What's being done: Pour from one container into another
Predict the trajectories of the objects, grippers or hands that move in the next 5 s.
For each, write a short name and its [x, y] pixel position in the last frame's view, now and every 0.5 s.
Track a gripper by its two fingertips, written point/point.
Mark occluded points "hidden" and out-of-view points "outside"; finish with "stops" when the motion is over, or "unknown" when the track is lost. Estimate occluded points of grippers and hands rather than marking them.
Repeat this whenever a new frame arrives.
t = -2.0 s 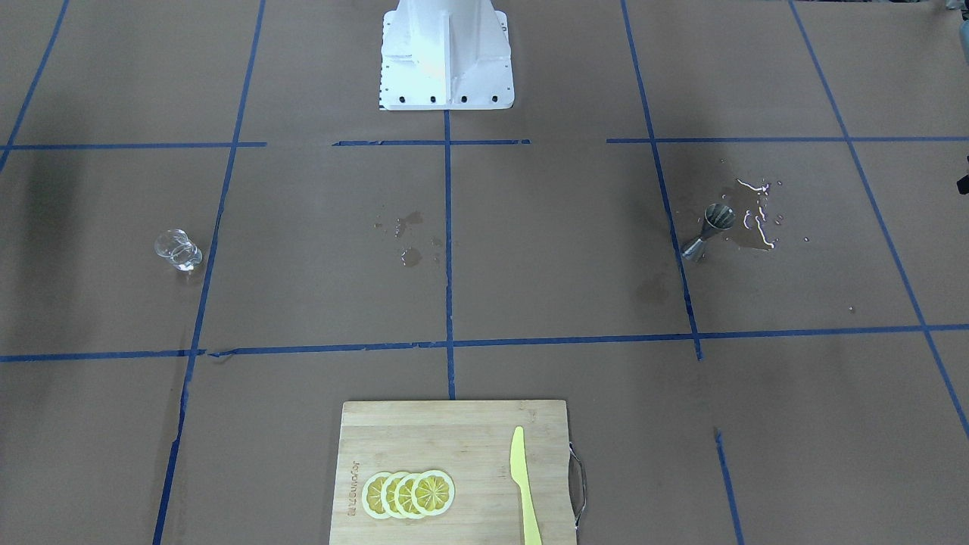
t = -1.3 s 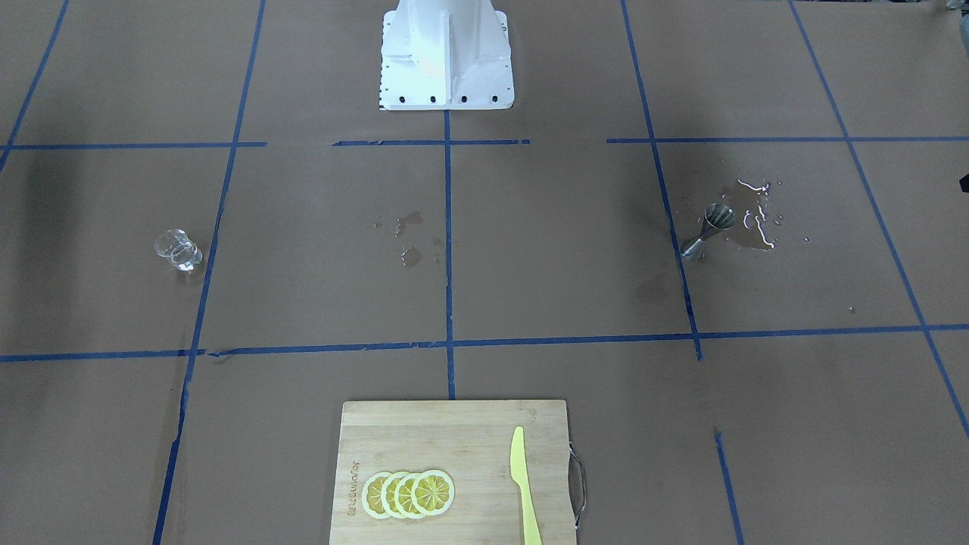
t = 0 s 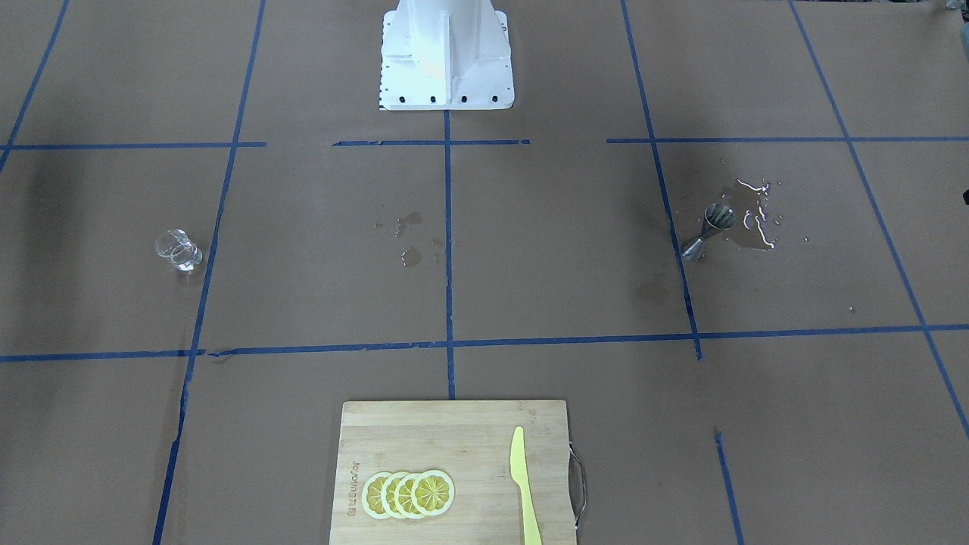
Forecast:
robot's left gripper: outside/[967, 201] outside/[965, 205] [967, 239]/[904, 222] [917, 227]/[850, 214] [840, 207]/[776, 199] [785, 188]/[728, 186] [766, 182]/[714, 184] [758, 187]/[709, 190] [751, 196]/[702, 200] [736, 207]/[686, 211] [726, 221]/[678, 226]

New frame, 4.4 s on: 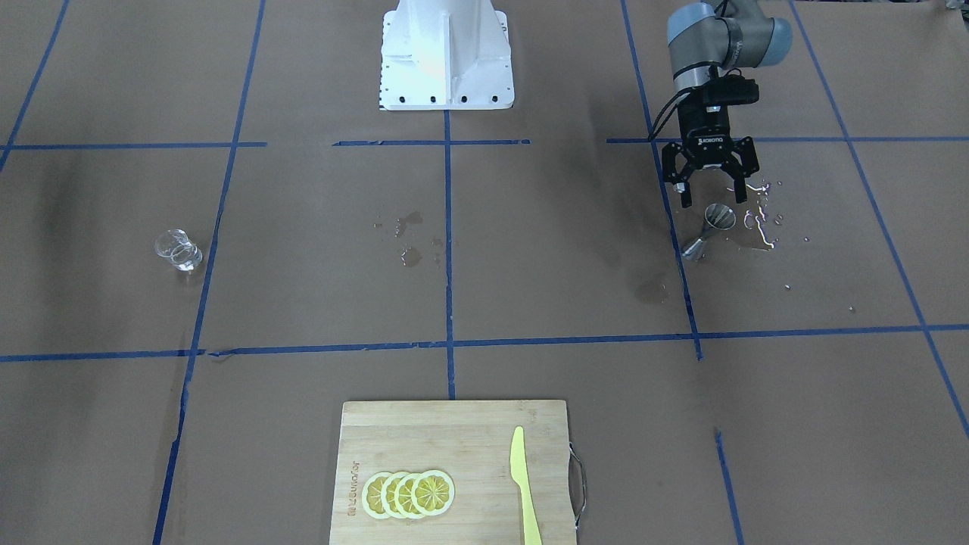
steel double-cone jigger: [707, 230] [707, 230] [707, 230] [707, 230] [707, 230] [707, 230] [707, 230] [707, 230] [708, 226] [708, 220] [671, 225]
robot's left gripper: [740, 204]/[689, 208] [726, 220]/[677, 224] [719, 226]/[673, 230] [731, 233]/[685, 238] [735, 240]/[691, 245] [728, 244]/[693, 248] [714, 247]/[695, 249] [710, 247]/[699, 248] [710, 242]/[698, 242] [709, 240]/[697, 240] [677, 246]/[664, 245]
robot's right gripper: outside outside outside outside outside outside outside outside outside outside [3, 270]/outside

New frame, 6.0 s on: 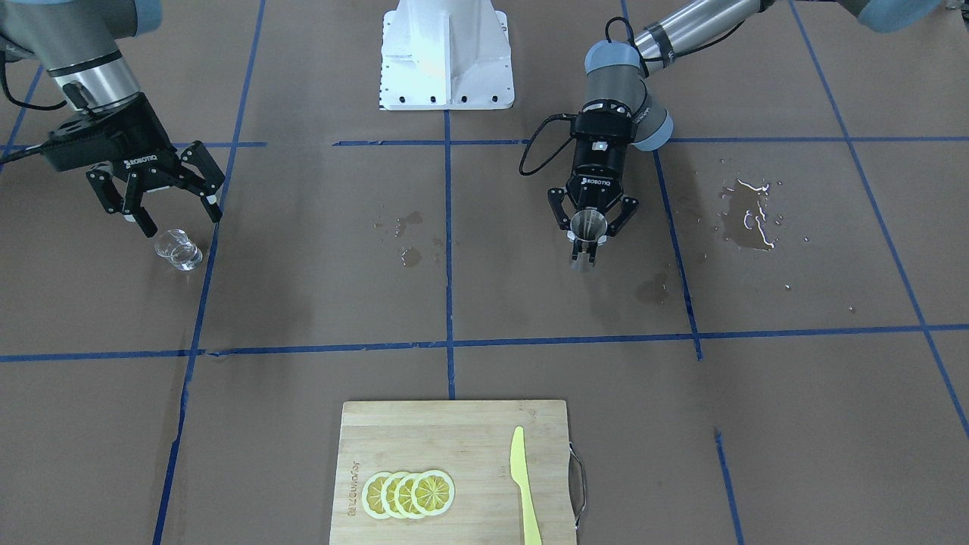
small clear glass cup: [179, 250] [179, 250] [179, 250] [179, 250] [179, 250] [179, 250] [179, 250] [179, 250] [206, 246] [238, 242] [269, 238]
steel double-cone jigger: [584, 239] [575, 245] [570, 247] [567, 248] [565, 248] [565, 248] [565, 248] [565, 248] [551, 246] [534, 242] [518, 239]
robot's left gripper: [591, 261]/[578, 259] [578, 268]/[565, 265] [571, 272]/[557, 269] [569, 272]/[555, 270] [569, 272]/[556, 270] [569, 272]/[556, 270] [569, 272]/[556, 270] [569, 272]/[556, 270] [569, 272]/[556, 270] [555, 269]/[542, 267] [520, 263]/[507, 259]
robot's right gripper: [214, 230]/[152, 244] [216, 206]/[156, 208] [198, 211]/[141, 210] [202, 228]/[147, 225] [219, 239]/[165, 237] [214, 250]/[160, 246] [211, 267]/[160, 261] [204, 272]/[164, 267] [198, 273]/[168, 270] [225, 267]/[193, 268] [291, 259]/[258, 262]

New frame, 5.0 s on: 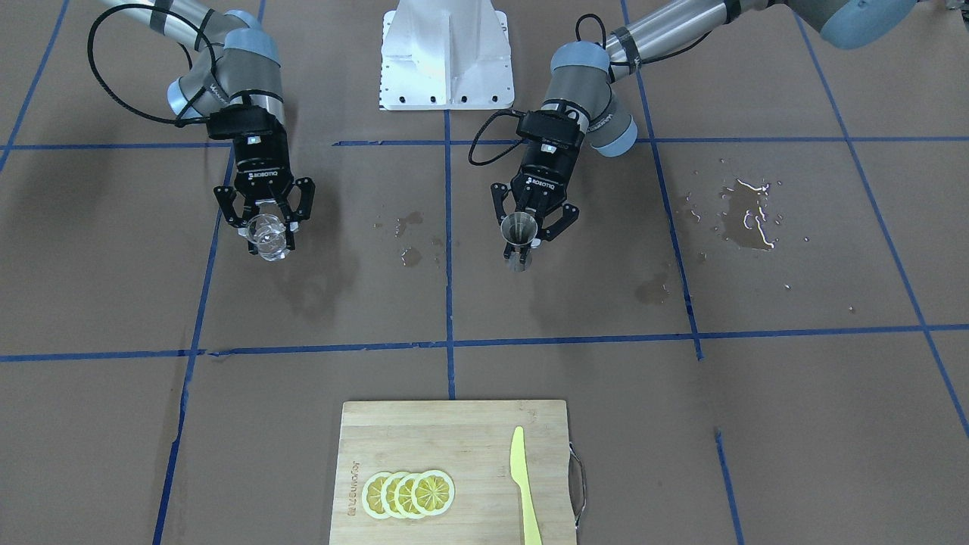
small clear glass cup: [269, 238] [313, 215] [357, 192] [381, 192] [405, 192] stops
steel double-cone jigger: [518, 239] [499, 238] [480, 236] [475, 230] [471, 224] [463, 224] [453, 226] [445, 227] stops
robot's left gripper: [520, 263]/[507, 259] [495, 260]/[483, 255] [481, 259]/[468, 254] [479, 257]/[467, 252] [474, 249]/[463, 244] [462, 247]/[451, 243] [452, 251]/[440, 247] stops
robot's right gripper: [291, 259]/[258, 262] [347, 230]/[312, 237] [393, 208]/[356, 216] [418, 202]/[380, 208] [434, 211]/[395, 217] [440, 211]/[402, 216] [439, 210]/[402, 215] [436, 208]/[399, 211] [431, 208]/[397, 210] [428, 211]/[396, 212] [422, 214]/[393, 215]

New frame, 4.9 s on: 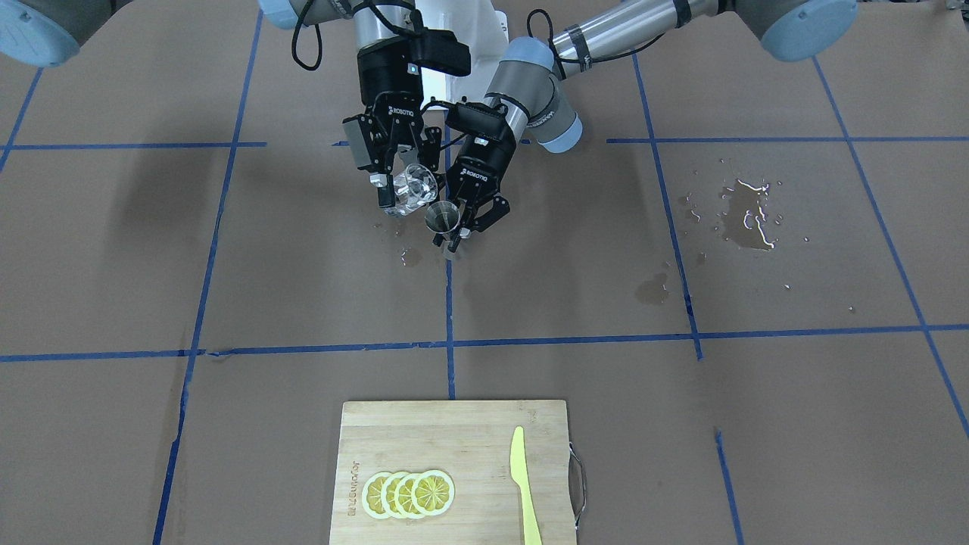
small clear glass cup: [410, 191] [408, 190] [406, 190] [403, 188] [400, 185] [398, 183] [399, 180] [399, 177] [399, 176] [396, 178] [367, 186]
steel double-cone jigger: [445, 227] [445, 227] [445, 227] [445, 227] [445, 227] [445, 227] [445, 227] [445, 227] [445, 227] [444, 226] [504, 215]
robot's left gripper: [449, 251]/[438, 247] [449, 251]/[437, 246] [448, 251]/[437, 246] [449, 251]/[437, 246] [448, 250]/[437, 246] [448, 250]/[437, 246] [448, 250]/[437, 245] [448, 250]/[437, 245] [448, 250]/[437, 245] [448, 249]/[437, 245] [468, 243]/[456, 238]
robot's right gripper: [423, 214]/[393, 214] [420, 215]/[393, 215] [416, 214]/[392, 213] [407, 208]/[386, 206] [406, 205]/[386, 202] [401, 205]/[384, 201] [404, 198]/[388, 194] [405, 197]/[391, 193] [405, 196]/[392, 192] [405, 200]/[384, 196] [381, 215]/[345, 215]

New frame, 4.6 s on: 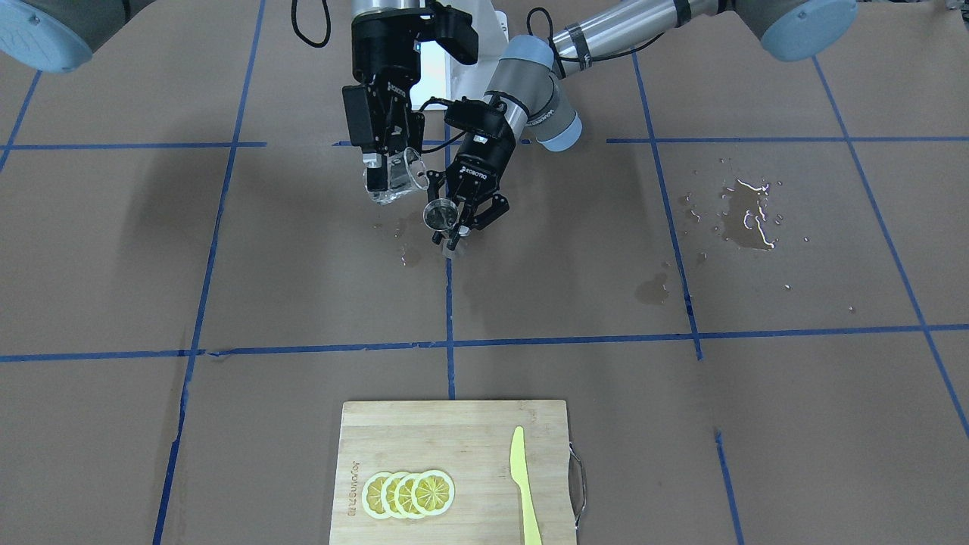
small clear glass cup: [395, 179] [362, 188] [328, 197] [300, 205] stops
steel double-cone jigger: [444, 226] [514, 213] [584, 200] [649, 190] [686, 196] [723, 202] [746, 204] [735, 198] [724, 192] [714, 191] [704, 191]
robot's left gripper: [448, 249]/[437, 244] [476, 241]/[465, 237] [560, 229]/[547, 225] [656, 212]/[644, 207] [713, 208]/[701, 204] [754, 224]/[741, 222] [746, 228]/[733, 226] [732, 223]/[720, 220] [721, 213]/[710, 210] [707, 212]/[696, 210] [699, 212]/[687, 209]
robot's right gripper: [403, 201]/[380, 197] [375, 216]/[338, 217] [331, 225]/[290, 228] [319, 229]/[278, 232] stops

